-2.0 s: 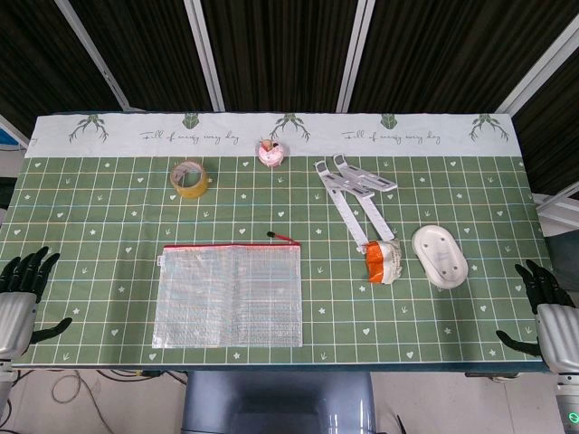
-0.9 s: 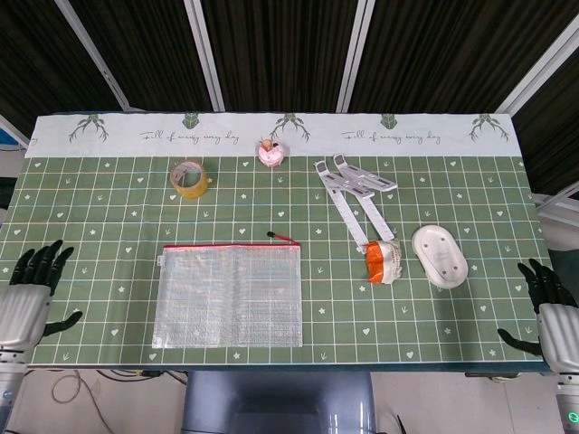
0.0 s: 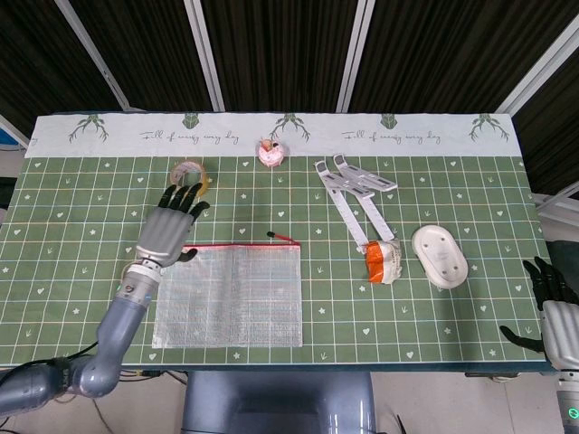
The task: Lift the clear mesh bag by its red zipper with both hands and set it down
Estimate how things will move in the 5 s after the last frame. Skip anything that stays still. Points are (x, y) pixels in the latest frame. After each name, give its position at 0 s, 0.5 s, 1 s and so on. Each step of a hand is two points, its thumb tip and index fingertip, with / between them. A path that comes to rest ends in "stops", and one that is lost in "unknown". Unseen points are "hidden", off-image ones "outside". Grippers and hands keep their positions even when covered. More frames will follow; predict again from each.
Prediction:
clear mesh bag with red zipper: (229, 295) (229, 295) (229, 295) (229, 295) (229, 295) (229, 295) (229, 295) (232, 294) (252, 286) (259, 283) (263, 281)
left robot hand: (196, 250)/(209, 205) (242, 239)/(252, 202) (263, 231)/(271, 204) (271, 231)/(277, 212) (272, 234)/(279, 218) (272, 234)/(277, 224) (279, 229)/(284, 219) (299, 221)/(305, 205) (319, 217)/(326, 199) (325, 215)/(330, 197) (328, 213)/(333, 196)
right robot hand: (499, 327)/(523, 261) (501, 327)/(525, 261) (502, 325)/(528, 260) (502, 325)/(530, 260) (502, 325)/(531, 261) (501, 325)/(530, 261) (500, 326)/(528, 262) (490, 325)/(521, 262) (457, 306)/(478, 258) (391, 273)/(403, 239) (336, 260)/(343, 235)

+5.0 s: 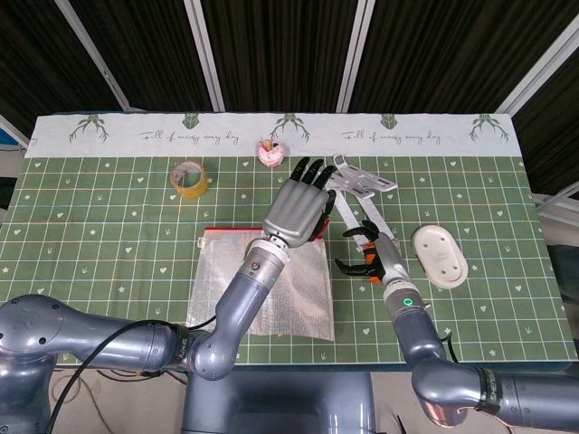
clear mesh bag with red zipper: (263, 281) (265, 280) (264, 280) (261, 282) (260, 282) (260, 282) (263, 280) (267, 278) (271, 275) (286, 268) (287, 246)
left robot hand: (328, 213)/(333, 196) (329, 213)/(335, 196) (329, 213)/(334, 197) (325, 214)/(329, 198) (325, 215)/(329, 199) (324, 216)/(328, 200) (316, 217)/(319, 204) (296, 213)/(298, 205) (280, 212)/(280, 207) (262, 207)/(263, 203) (226, 198)/(228, 193)
right robot hand: (336, 260)/(343, 235) (320, 257)/(327, 241) (313, 258)/(322, 241) (308, 253)/(316, 242) (308, 250)/(315, 244) (310, 249)/(317, 245) (313, 247)/(319, 245) (308, 243)/(315, 241) (308, 236)/(314, 235) (321, 226)/(327, 224) (345, 212)/(351, 212)

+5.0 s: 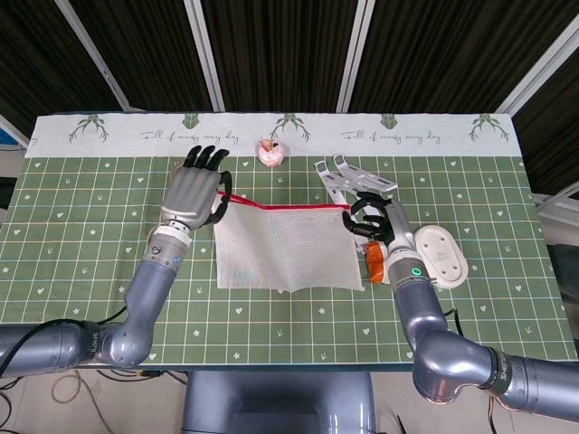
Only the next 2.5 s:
clear mesh bag with red zipper: (287, 246) (289, 241) (294, 239) (290, 244) (271, 257) (271, 257)
left robot hand: (226, 198)/(228, 193) (185, 201)/(186, 196) (166, 204)/(167, 201) (164, 211)/(166, 196) (162, 234)/(166, 175) (152, 253)/(157, 192)
right robot hand: (345, 212)/(351, 212) (365, 210)/(373, 209) (373, 208)/(380, 207) (370, 215)/(383, 204) (364, 236)/(400, 184) (392, 253)/(423, 193)

